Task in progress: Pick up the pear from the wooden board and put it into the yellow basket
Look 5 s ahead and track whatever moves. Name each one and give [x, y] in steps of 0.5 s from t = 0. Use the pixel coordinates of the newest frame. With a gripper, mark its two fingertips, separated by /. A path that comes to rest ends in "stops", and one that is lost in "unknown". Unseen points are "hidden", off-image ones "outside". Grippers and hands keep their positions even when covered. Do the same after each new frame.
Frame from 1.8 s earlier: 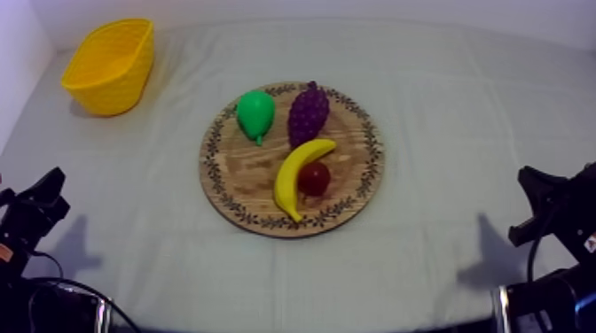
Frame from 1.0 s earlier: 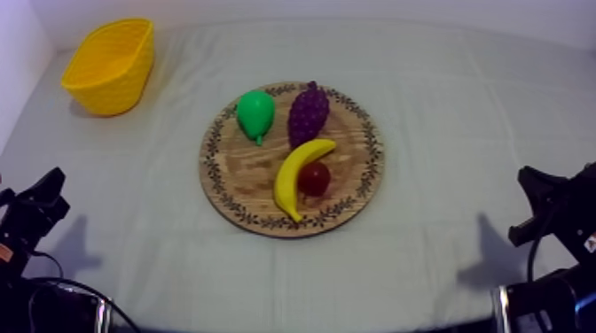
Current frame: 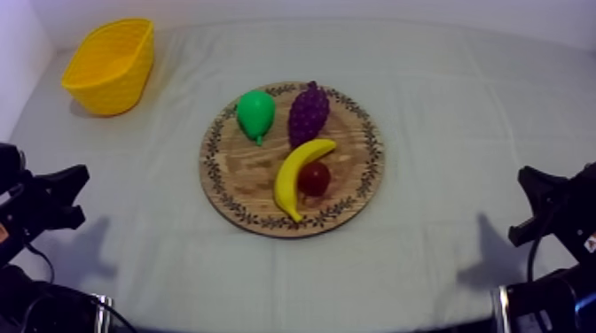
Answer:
robot's left gripper: [88, 174]/[88, 174] [89, 145]/[89, 145] [128, 108]/[128, 108] [185, 81]/[185, 81] [218, 72]/[219, 72] [219, 67]/[246, 68] [209, 69]/[271, 74] [212, 84]/[272, 88] [221, 102]/[276, 108] [227, 114]/[280, 120] [236, 118]/[274, 123]

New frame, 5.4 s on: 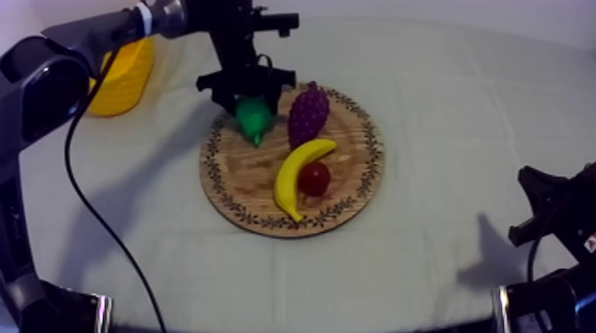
green pear: [254, 115] [245, 76] [237, 36] [178, 28] [120, 20] [70, 32] [73, 39] [90, 47] [97, 56] [103, 65] [110, 71]
robot's left gripper: [234, 117]/[272, 121] [222, 73]/[265, 74] [212, 44]/[258, 43] [168, 38]/[211, 34] [104, 33]/[142, 24] [51, 41]/[86, 30] [59, 49]/[92, 39] [80, 56]/[112, 48] [91, 69]/[120, 62] [87, 74]/[128, 64] [80, 72]/[122, 62]

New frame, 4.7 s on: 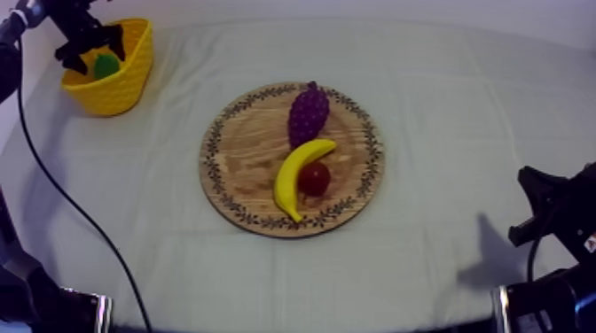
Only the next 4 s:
green pear: [106, 69] [113, 73] [119, 76] stops
robot's left gripper: [85, 75]/[126, 65] [75, 66]/[118, 55] [56, 58]/[102, 45] [42, 53]/[84, 41] [40, 52]/[69, 44] [40, 56]/[51, 55] [30, 73]/[31, 73] [35, 122]/[35, 122] [47, 171]/[47, 171]

